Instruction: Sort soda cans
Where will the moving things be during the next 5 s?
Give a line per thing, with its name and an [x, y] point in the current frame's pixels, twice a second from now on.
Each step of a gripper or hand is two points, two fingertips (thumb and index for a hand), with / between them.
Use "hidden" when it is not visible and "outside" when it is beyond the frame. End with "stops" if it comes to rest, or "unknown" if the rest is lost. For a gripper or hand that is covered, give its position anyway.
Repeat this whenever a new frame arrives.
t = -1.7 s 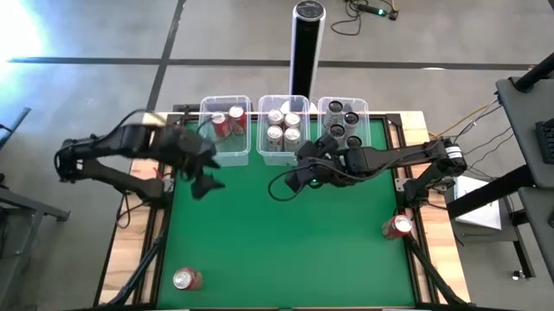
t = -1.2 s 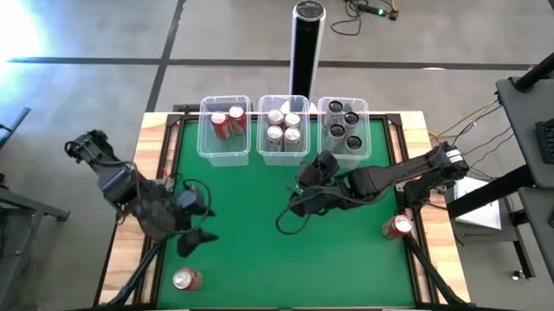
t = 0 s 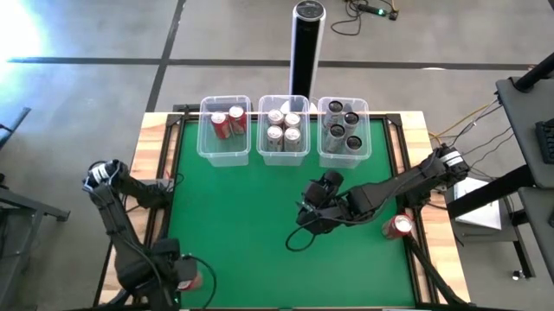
red soda can: [188, 279] [190, 282] [190, 281] [190, 280] [191, 278] [199, 250] [210, 177] [216, 139] [219, 138] stops
left gripper: [183, 291]/[192, 270] [184, 292]/[193, 271] [184, 291]/[193, 271] [185, 290]/[194, 271] [187, 288]/[195, 270] [196, 260]/[202, 241] [209, 187]/[209, 168] [218, 149]/[213, 131] [222, 146]/[216, 130] [225, 147]/[218, 132] [231, 144]/[222, 128]
right gripper: [300, 215]/[296, 202] [300, 215]/[296, 203] [300, 215]/[296, 203] [300, 216]/[296, 204] [301, 219]/[297, 207] [308, 220]/[304, 209] [311, 219]/[307, 207] [306, 205]/[303, 191] [298, 183]/[296, 166] [295, 177]/[294, 159] [301, 178]/[300, 159]

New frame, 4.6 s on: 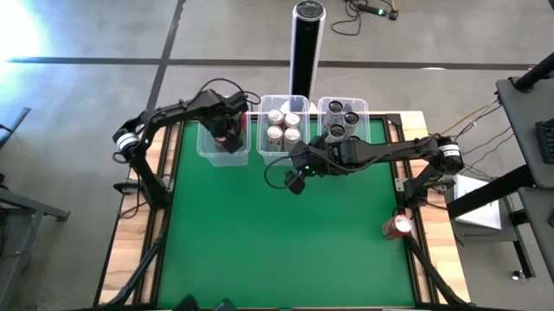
left gripper: [226, 148]/[219, 132] [232, 143]/[223, 126] [239, 137]/[228, 121] [245, 132]/[232, 115] [274, 151]/[263, 133] [303, 170]/[294, 151] [332, 189]/[325, 169] [330, 181]/[323, 161] [326, 167]/[319, 145] [327, 161]/[320, 136] [325, 165]/[318, 142]
right gripper: [295, 177]/[293, 159] [303, 178]/[301, 160] [311, 178]/[309, 160] [319, 179]/[317, 161] [349, 195]/[346, 176] [379, 211]/[376, 191] [409, 227]/[405, 206] [403, 235]/[398, 214] [400, 238]/[395, 217] [396, 239]/[393, 219] [391, 239]/[388, 219]
gloved human hand: [190, 296]/[226, 300] [194, 301]/[221, 300] [198, 305]/[217, 300] [202, 309]/[212, 301] outside outside outside outside outside outside outside

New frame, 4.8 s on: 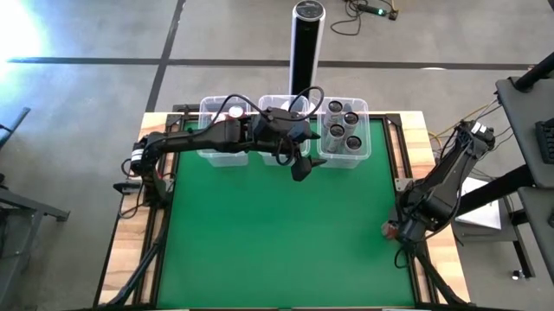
red soda can: [396, 229] [386, 228] [376, 226] [365, 225] [350, 222] [333, 221] [315, 219] [301, 215] stops
left gripper: [327, 161]/[320, 136] [321, 172]/[316, 149] [315, 184]/[311, 162] [311, 195]/[308, 173] [312, 204]/[309, 180] [301, 215]/[301, 192] [286, 220]/[290, 198] [282, 220]/[287, 198] [288, 221]/[293, 199] [293, 224]/[297, 202] [295, 225]/[299, 204]
right gripper: [395, 239]/[392, 219] [385, 238]/[383, 218] [376, 236]/[374, 217] [365, 234]/[363, 215] [350, 232]/[349, 213] [335, 231]/[333, 212] [319, 228]/[317, 209] [314, 225]/[311, 202] [323, 220]/[320, 196] [331, 216]/[329, 192] [330, 217]/[328, 193]

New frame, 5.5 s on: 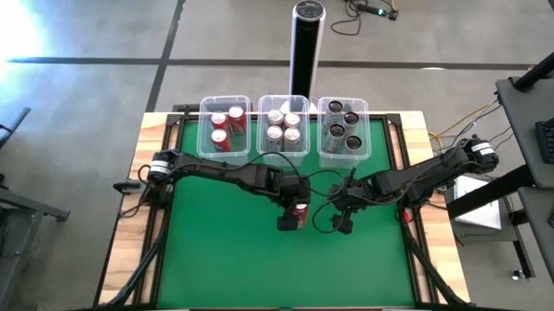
red soda can: [299, 214] [300, 216] [301, 216] [302, 216] [302, 216] hidden [248, 141] [236, 137] stops
left gripper: [296, 225]/[301, 205] [296, 225]/[302, 207] [297, 225]/[303, 207] [298, 225]/[304, 207] [294, 219]/[299, 202] [274, 189]/[276, 171] [249, 150]/[246, 133] [239, 145]/[233, 129] [239, 145]/[232, 129] [239, 141]/[229, 125] [240, 136]/[226, 122]
right gripper: [330, 219]/[329, 194] [330, 219]/[329, 194] [330, 219]/[329, 194] [330, 219]/[329, 194] [330, 219]/[329, 194] [328, 217]/[328, 193] [324, 212]/[326, 187] [322, 208]/[326, 182] [318, 203]/[324, 178] [311, 194]/[319, 171] [304, 184]/[314, 163]

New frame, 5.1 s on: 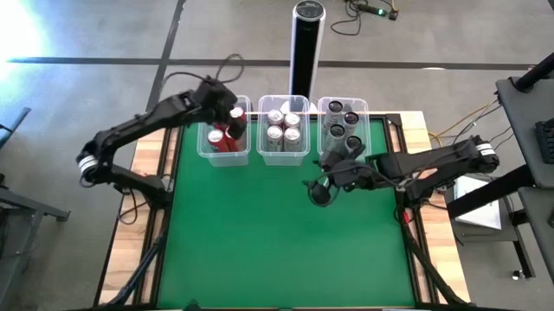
left gripper: [240, 136]/[226, 121] [223, 133]/[215, 115] [206, 131]/[205, 109] [196, 135]/[195, 112] [200, 153]/[197, 132] [208, 182]/[210, 161] [205, 207]/[213, 184] [208, 214]/[217, 190] [215, 208]/[222, 186] stops
right gripper: [303, 182]/[313, 162] [315, 162]/[322, 149] [327, 143]/[331, 137] [345, 158]/[346, 155] [360, 179]/[360, 177] [362, 178]/[362, 175] [359, 181]/[360, 179] [355, 184]/[356, 183] [351, 187]/[351, 186] stops

